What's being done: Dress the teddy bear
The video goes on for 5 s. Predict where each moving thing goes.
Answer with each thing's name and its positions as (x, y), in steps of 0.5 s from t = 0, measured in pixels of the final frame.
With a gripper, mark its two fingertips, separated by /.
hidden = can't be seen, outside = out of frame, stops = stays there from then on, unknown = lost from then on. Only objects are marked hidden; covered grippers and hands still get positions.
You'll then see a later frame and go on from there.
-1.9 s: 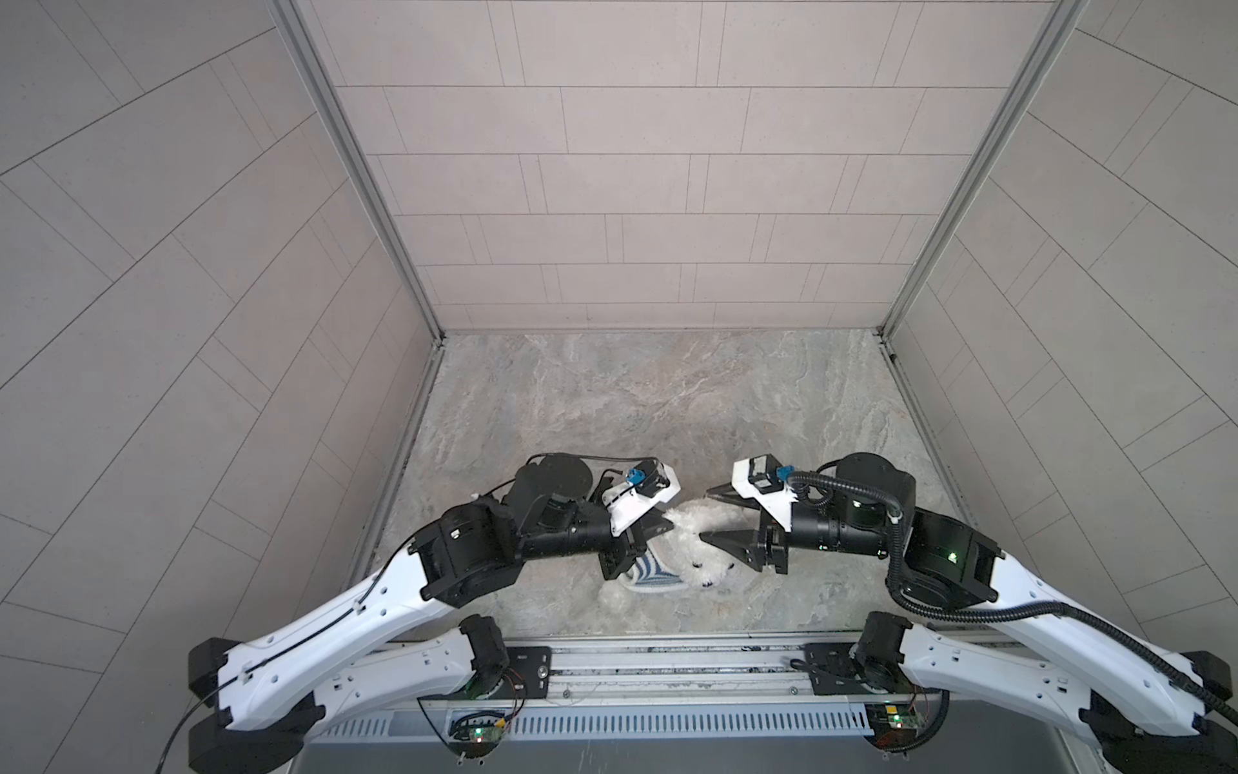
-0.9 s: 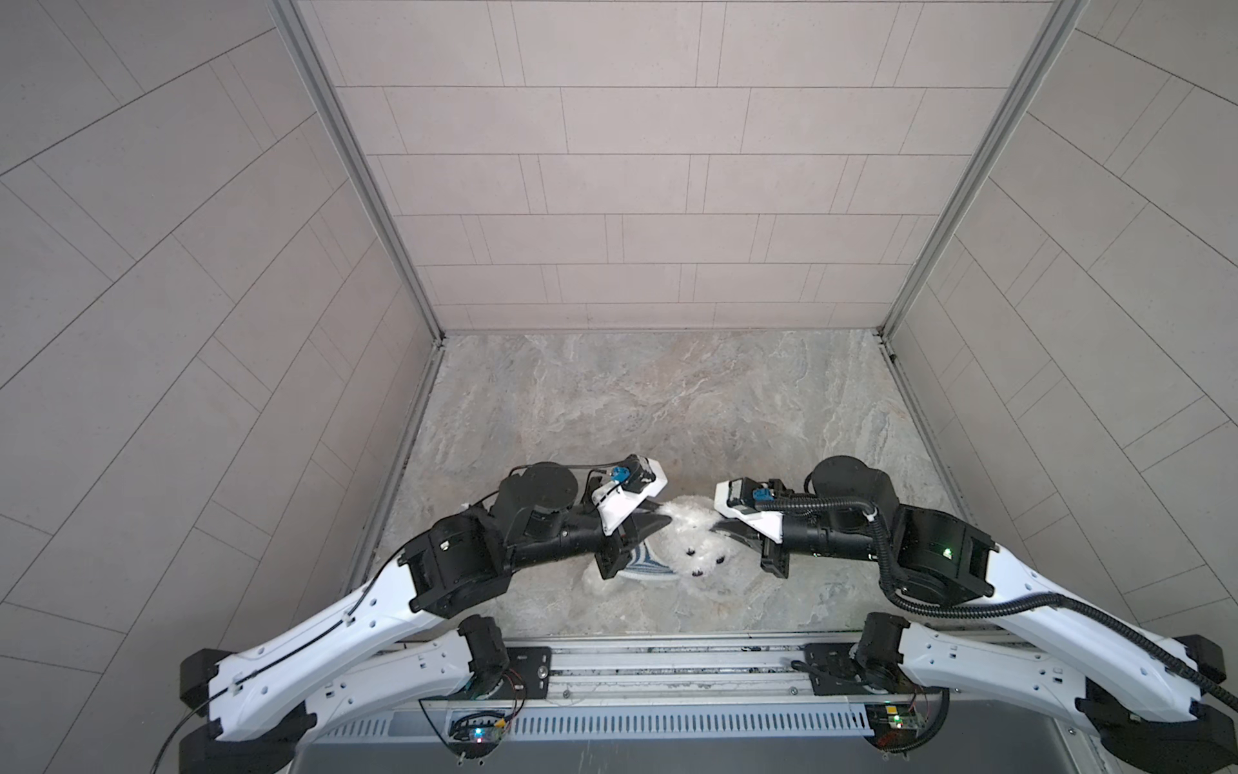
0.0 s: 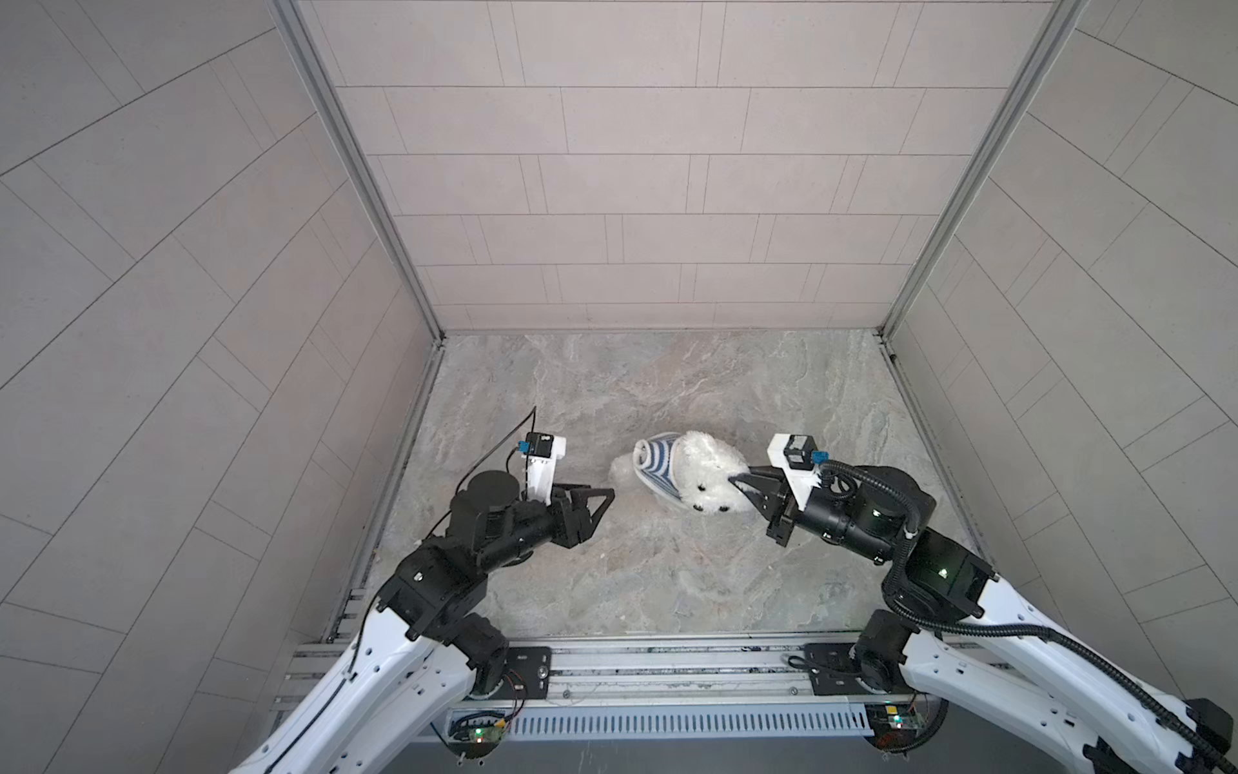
blue and white striped sweater: (658, 468) (651, 471) (644, 474) (639, 472) (636, 469) (638, 462) (637, 462) (633, 462) stops
left gripper: (615, 495)/(611, 490) (620, 490)/(617, 484) (626, 485)/(624, 479) (621, 480)/(618, 475) (618, 477)/(615, 471) (616, 465)/(612, 461) (603, 464)/(600, 460) (596, 466)/(594, 463) stops
right gripper: (729, 480)/(733, 476) (731, 483)/(734, 479) (733, 485)/(735, 481) (736, 485)/(740, 480) (739, 484)/(743, 478) (745, 470)/(749, 464) (739, 459)/(743, 453) (743, 460)/(747, 454) (746, 463)/(750, 458) (738, 467)/(742, 461) (734, 469)/(738, 464)

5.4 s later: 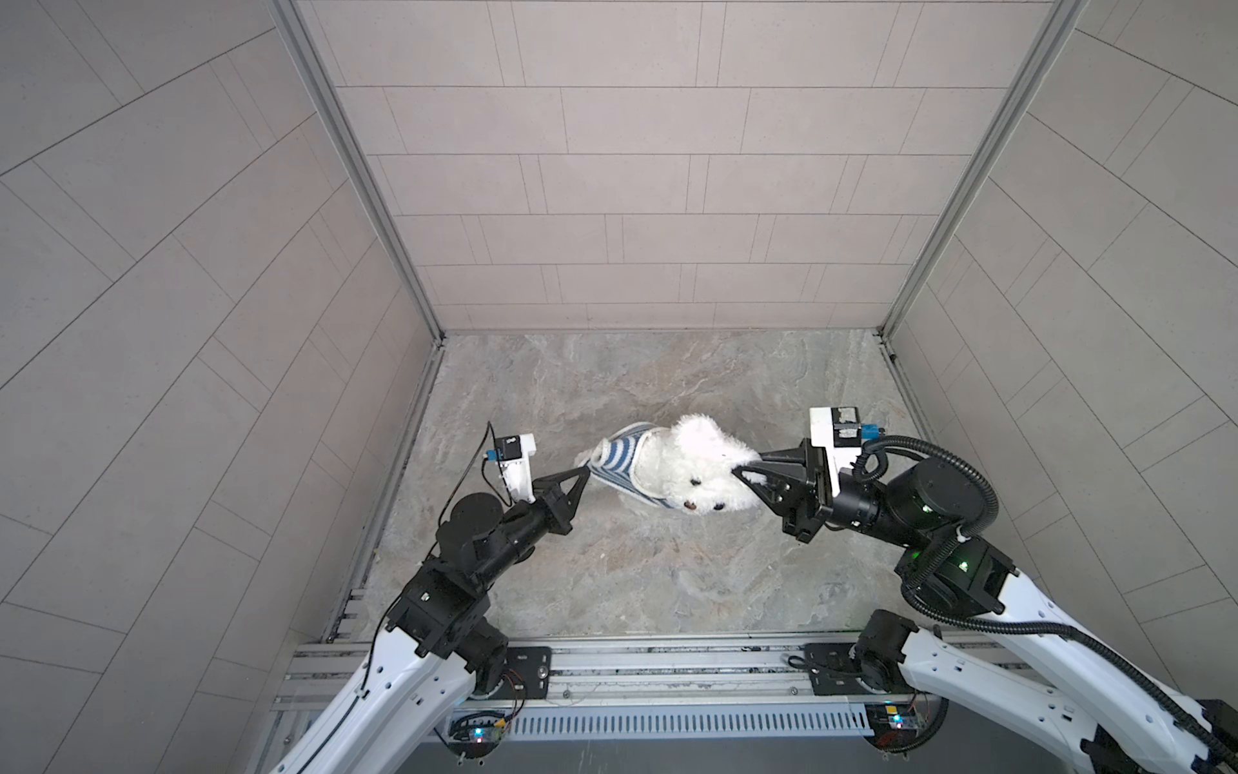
white teddy bear: (679, 466) (701, 430) (720, 425) (736, 439) (742, 445) (741, 445) (735, 445) (722, 441) stops
blue and white striped sweater: (623, 462) (666, 439) (694, 439) (712, 456) (719, 462) (718, 461) (710, 457) (694, 447) stops
left gripper: (588, 470)/(586, 466) (589, 463)/(571, 461) (617, 468)/(599, 464) (663, 481)/(656, 474) (690, 483)/(688, 476) (706, 478)/(704, 472) (689, 480)/(687, 474) (669, 470)/(665, 466) (660, 470)/(658, 464) (650, 466)/(648, 461) (649, 471)/(642, 464)
right gripper: (731, 470)/(735, 466) (749, 430)/(753, 425) (756, 421)/(761, 415) (756, 433)/(762, 427) stops

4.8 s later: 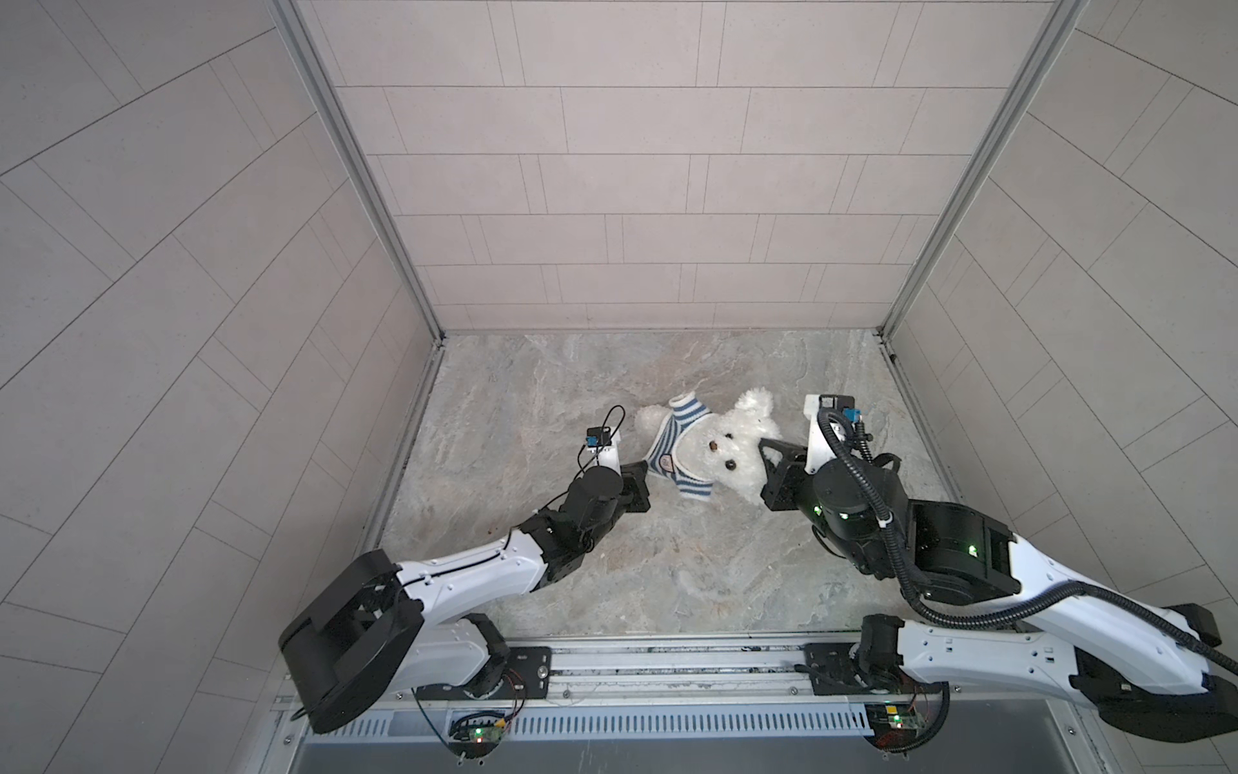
white teddy bear: (718, 443) (723, 432) (723, 427) (701, 445) (689, 458) (681, 473) (676, 477) (657, 471) (636, 466) (632, 473) (624, 473)
blue and white striped sweater: (679, 447) (696, 445) (705, 448) (678, 475) (656, 480) (641, 492) (634, 495) (616, 485) (598, 477) stops
left gripper: (648, 466)/(646, 461) (650, 478)/(636, 470) (654, 488)/(629, 474) (663, 488)/(629, 451) (624, 485)/(582, 442) (626, 500)/(590, 455) (628, 498)/(614, 484) (614, 486)/(608, 481) (602, 482)/(595, 476) stops
right gripper: (758, 445)/(764, 439) (753, 427)/(759, 420) (744, 414)/(750, 407) (722, 425)/(726, 419) (721, 442)/(723, 436) (720, 458)/(722, 452) (712, 463)/(714, 458) (708, 481)/(715, 447) (690, 495)/(707, 423) (666, 478)/(681, 416) (658, 470)/(665, 417)

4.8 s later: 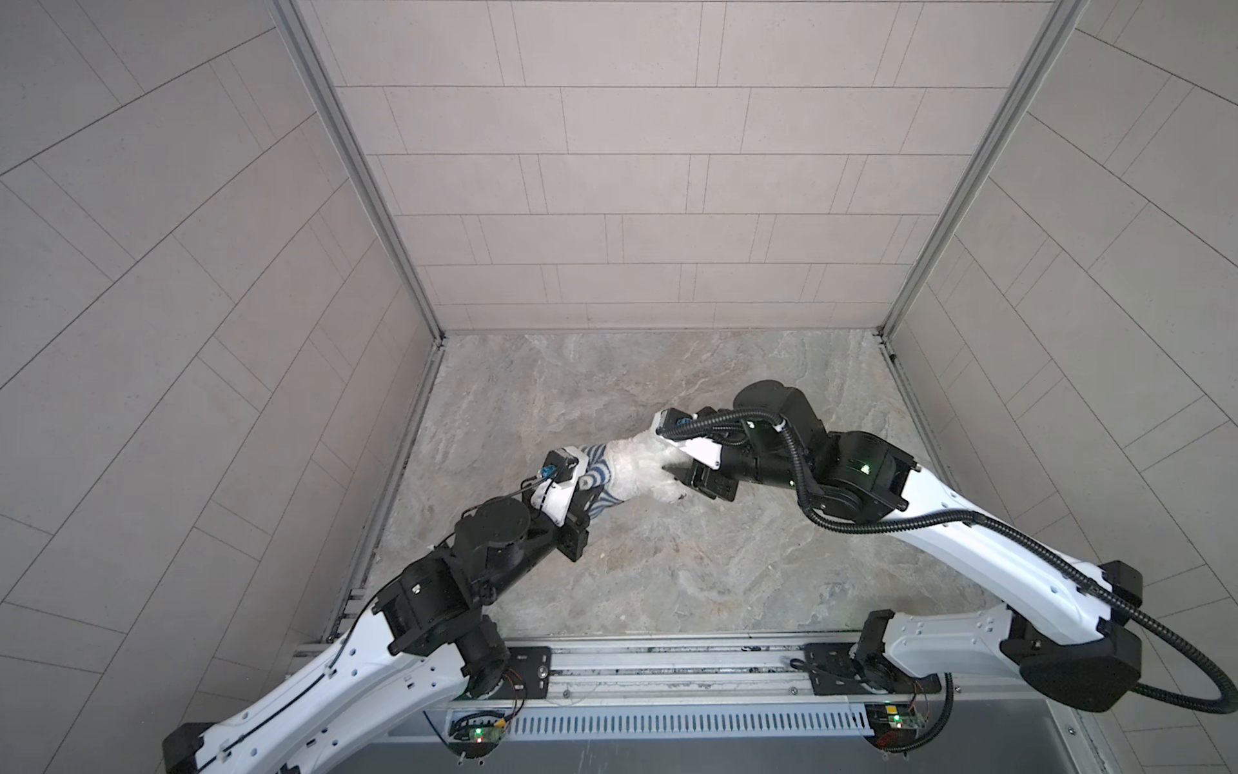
white teddy bear: (625, 472) (623, 474) (648, 486) (663, 490) (659, 485) (658, 482) (657, 476) (658, 469) stops
blue and white striped sweater: (594, 482) (592, 480) (609, 498) (619, 505) (619, 498) (621, 491) (622, 481) (624, 468) (629, 454) (636, 462) (642, 476)
left gripper: (598, 490)/(590, 482) (598, 488)/(590, 480) (606, 501)/(580, 481) (604, 519)/(585, 501) (612, 524)/(598, 508) (620, 516)/(608, 503) (624, 505)/(615, 496) (626, 494)/(619, 486) (630, 479)/(622, 473) (635, 479)/(629, 473) (641, 483)/(636, 477)
right gripper: (662, 468)/(669, 416) (654, 472)/(660, 418) (672, 476)/(674, 443) (687, 478)/(687, 459) (685, 475)/(685, 456) (683, 470)/(683, 452) (682, 465)/(682, 447) (681, 461)/(681, 444) (681, 457)/(683, 442) (693, 468)/(700, 444) (707, 481)/(722, 448)

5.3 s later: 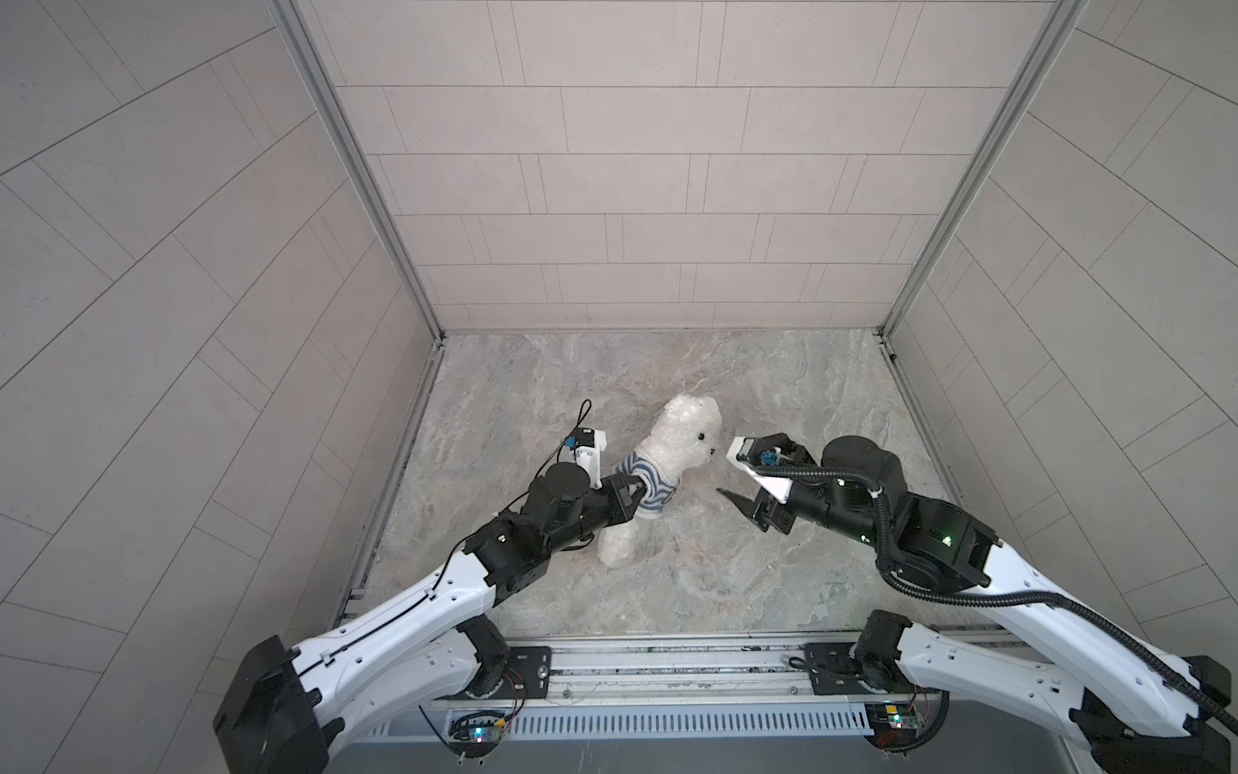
white teddy bear: (660, 466) (668, 463) (676, 459) (683, 457) (681, 457) (681, 457) (681, 458) (681, 459) (675, 466) (668, 473) (666, 477)
blue and white striped sweater: (646, 484) (656, 480) (667, 477) (675, 474) (673, 471) (673, 471) (673, 473) (673, 475) (671, 480) (667, 486) (667, 492)
left gripper: (644, 486)/(640, 480) (654, 479)/(650, 473) (663, 473)/(660, 466) (671, 468)/(667, 460) (671, 467)/(667, 459) (671, 467)/(667, 459) (670, 468)/(666, 460) (669, 468)/(665, 461) (667, 474)/(663, 469) (664, 483)/(660, 477) (664, 493)/(661, 487)
right gripper: (716, 490)/(735, 451) (703, 502)/(719, 467) (691, 514)/(703, 484) (680, 524)/(690, 497) (678, 519)/(687, 494) (679, 516)/(688, 493) (681, 512)/(689, 493) (683, 507)/(691, 493) (688, 503)/(695, 492) (696, 499)/(701, 491) (702, 496)/(705, 489)

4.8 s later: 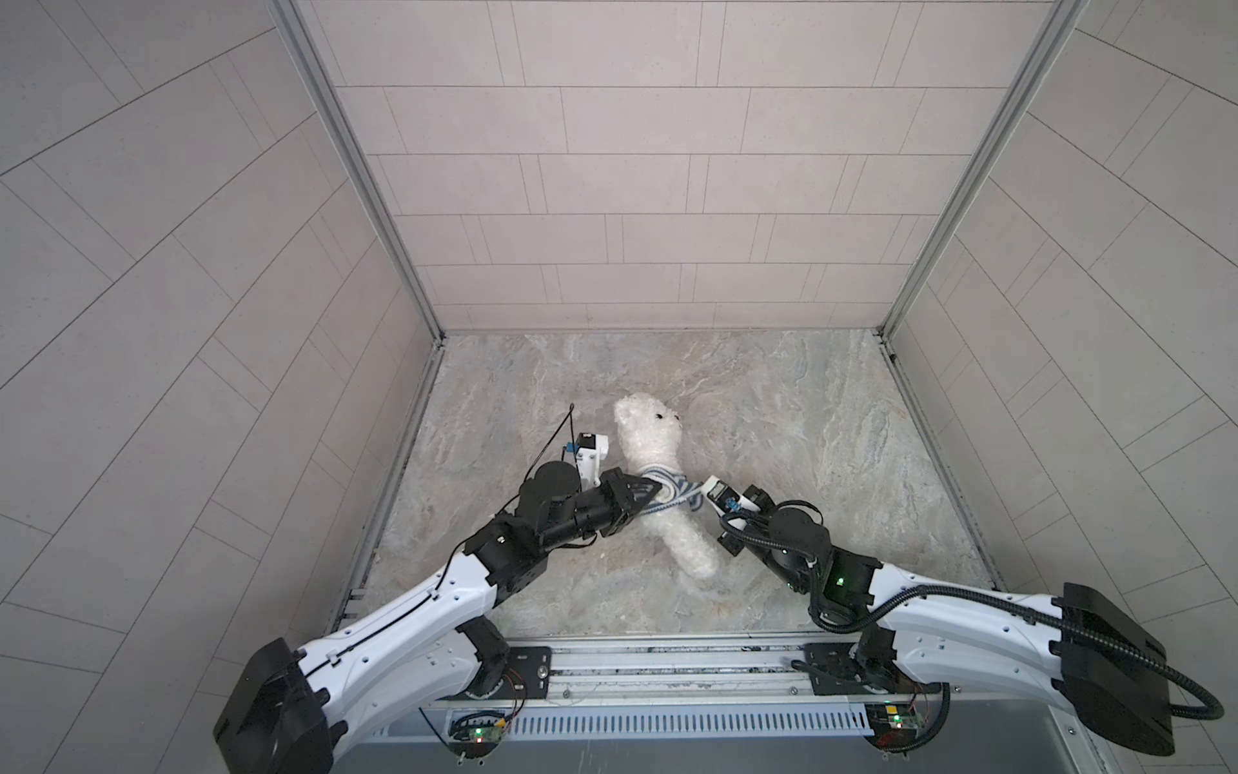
white teddy bear: (663, 478) (669, 477) (677, 477) (678, 509) (673, 507) (669, 503) (667, 501) (669, 498) (677, 511) (674, 493) (681, 492)
blue and white striped sweater: (665, 490) (670, 495) (676, 502) (674, 522) (668, 521) (662, 514) (660, 506) (661, 502) (668, 503) (669, 498) (676, 507)
left gripper: (662, 488)/(658, 482) (668, 500)/(666, 495) (673, 517)/(671, 512) (674, 518)/(672, 512) (671, 513)/(669, 507) (669, 504)/(666, 498) (669, 501)/(667, 495) (671, 501)/(669, 495) (657, 514)/(654, 506) (646, 509)/(642, 503) (636, 505)/(634, 500)
right gripper: (700, 497)/(704, 490) (704, 495)/(708, 487) (707, 493)/(711, 486) (707, 516)/(718, 496) (691, 541)/(703, 511) (677, 541)/(684, 517) (667, 525)/(671, 512) (665, 518)/(669, 508) (675, 506)/(677, 490) (675, 489)/(677, 476) (677, 478)/(680, 469)

